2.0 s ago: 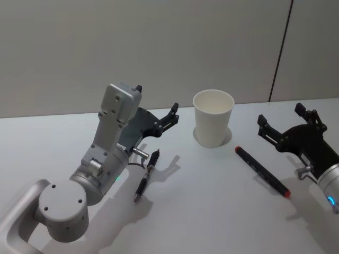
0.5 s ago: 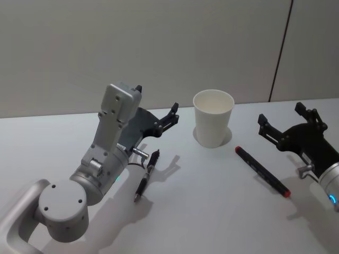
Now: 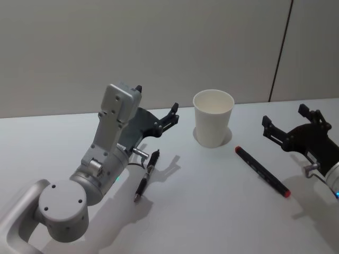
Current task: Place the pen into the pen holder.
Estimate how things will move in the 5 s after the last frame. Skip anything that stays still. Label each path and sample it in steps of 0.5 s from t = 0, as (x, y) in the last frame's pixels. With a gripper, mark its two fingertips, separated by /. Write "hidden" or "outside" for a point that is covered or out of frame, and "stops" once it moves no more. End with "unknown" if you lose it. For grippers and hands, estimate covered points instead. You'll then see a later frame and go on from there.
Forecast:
robot's right gripper: (265, 119)/(300, 107) (264, 130)/(299, 119) (254, 140)/(287, 129) (246, 155)/(278, 142) (240, 161)/(270, 148) (239, 165)/(269, 152) (238, 166)/(269, 154) (238, 168)/(268, 156) (239, 169)/(267, 158) (241, 169)/(265, 160) (243, 166)/(264, 159)

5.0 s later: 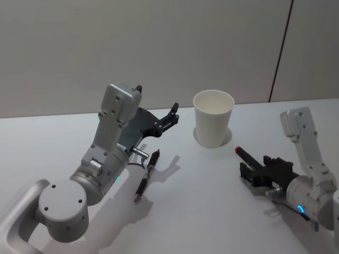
black marker with red ends: (263, 172) (262, 172) (261, 168) (261, 156) (263, 134) (258, 113) (249, 91) (235, 76) (220, 72) (213, 70) (208, 73)
robot's right gripper: (243, 166)/(264, 159) (251, 162)/(259, 160) (252, 161)/(258, 159) (250, 148)/(256, 146) (253, 125)/(259, 123) (257, 96)/(263, 93) (247, 69)/(254, 66) (224, 67)/(230, 64) (210, 62)/(217, 58) (204, 61)/(210, 57) (199, 64)/(205, 60)

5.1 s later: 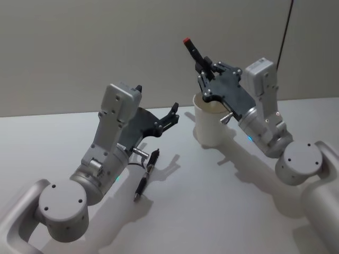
black marker with red ends: (207, 73) (202, 74) hidden hidden hidden hidden (209, 108) stops
robot's right gripper: (198, 64)/(204, 60) (193, 65)/(198, 61) (189, 69)/(198, 63) (181, 75)/(203, 58) (181, 73)/(210, 53) (196, 70)/(227, 50) (221, 72)/(255, 55) (231, 77)/(266, 62) (249, 96)/(285, 83) (260, 115)/(296, 104) (261, 117)/(297, 106)

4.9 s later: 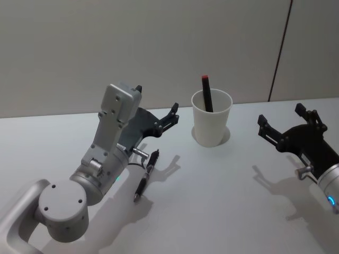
robot's left gripper: (141, 89)/(175, 106) (140, 91)/(174, 108) (135, 100)/(169, 117) (129, 120)/(163, 136) (128, 142)/(162, 158) (127, 160)/(161, 173) (129, 167)/(162, 179) (128, 172)/(161, 184) stops

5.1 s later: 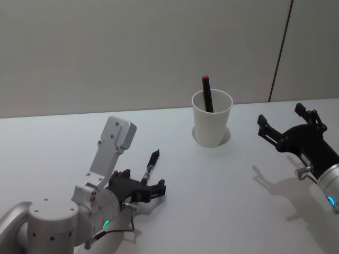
black ballpoint pen: (147, 176) (147, 176) (147, 176) (147, 176) (147, 176) (149, 174) (150, 171) (149, 163) (140, 137) (137, 113) (159, 104)
robot's left gripper: (129, 174)/(161, 185) (131, 175)/(163, 186) (133, 177)/(165, 188) (134, 178)/(166, 189) (139, 180)/(161, 187) (147, 184)/(154, 186) (148, 184)/(152, 186) (143, 172)/(147, 174) (128, 146)/(133, 148) (129, 122)/(134, 124) (151, 112)/(155, 114)

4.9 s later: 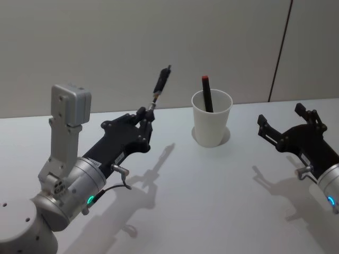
black ballpoint pen: (153, 104) (181, 104) (208, 114) (231, 124) (235, 125) stops
robot's left gripper: (145, 113)/(150, 115) (174, 115)/(179, 117) (204, 127)/(208, 130) (220, 133)/(223, 136) (224, 135)/(227, 138) stops
robot's right gripper: (261, 117)/(297, 106) (261, 117)/(297, 106) (261, 117)/(297, 106) (261, 117)/(297, 106) (256, 117)/(291, 105) (259, 121)/(288, 112) (277, 132)/(297, 129) (292, 129)/(299, 134) (293, 115)/(294, 125) (281, 102)/(282, 114) (268, 95)/(271, 108)

